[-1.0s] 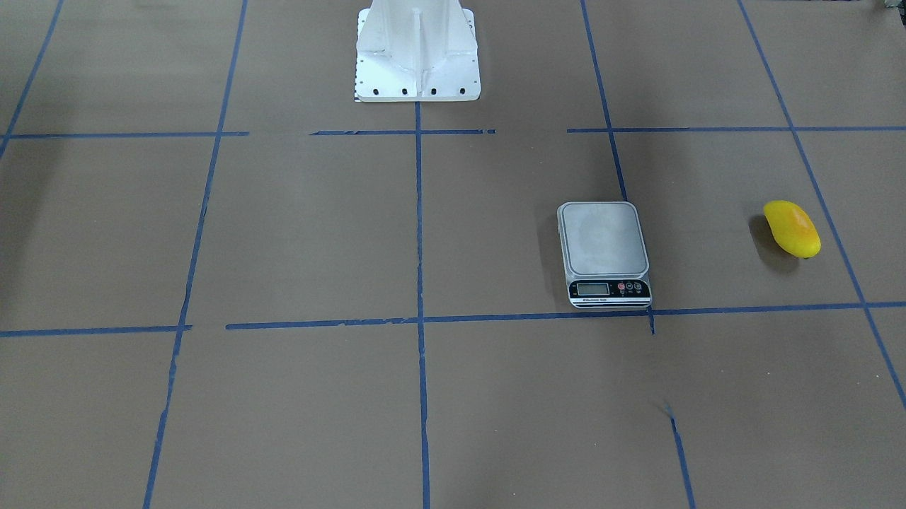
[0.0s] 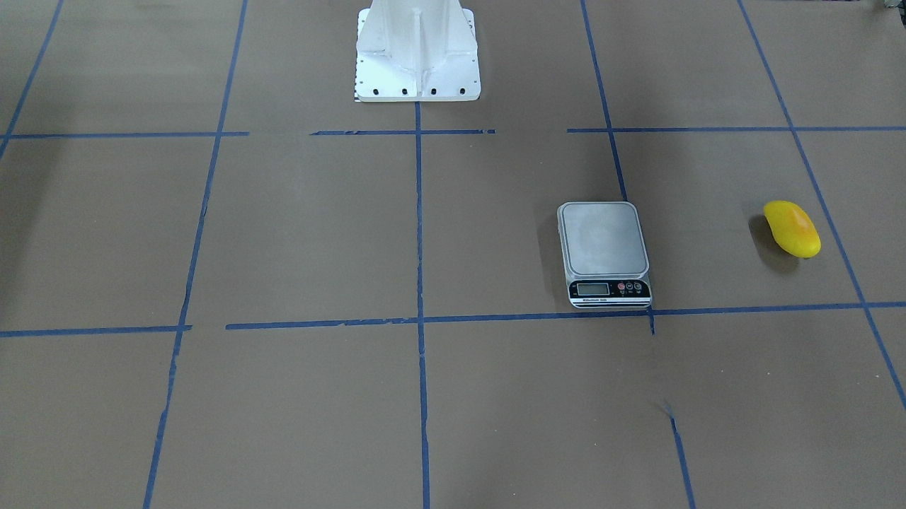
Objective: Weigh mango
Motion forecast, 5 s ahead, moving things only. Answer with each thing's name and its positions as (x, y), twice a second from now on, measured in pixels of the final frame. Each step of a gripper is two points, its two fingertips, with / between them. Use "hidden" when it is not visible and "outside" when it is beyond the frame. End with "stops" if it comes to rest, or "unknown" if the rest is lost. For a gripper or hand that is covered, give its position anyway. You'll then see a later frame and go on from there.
yellow mango: (793, 229) (793, 229) (793, 229) (790, 229) (781, 229) (773, 229) (720, 232) (632, 237) (601, 237) stops
robot's left gripper: outside outside (882, 205)/(837, 213) (832, 218)/(791, 226) (806, 222)/(766, 230) (789, 226)/(762, 230) (727, 234)/(700, 239) (613, 234)/(585, 241) (603, 228)/(575, 235) (610, 226)/(582, 234) (628, 225)/(585, 236)

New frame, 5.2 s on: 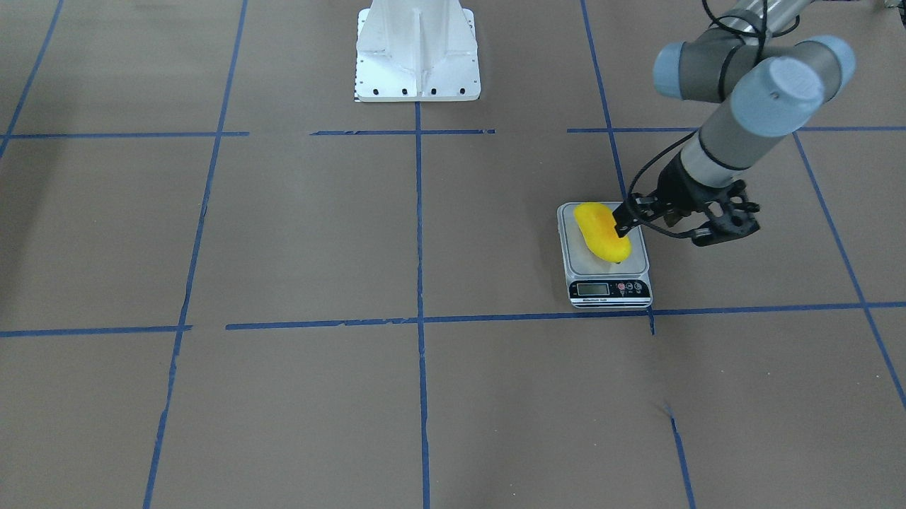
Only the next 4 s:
robot's left gripper: (665, 224)/(620, 233) (870, 194)/(813, 197) outside outside outside outside outside outside outside

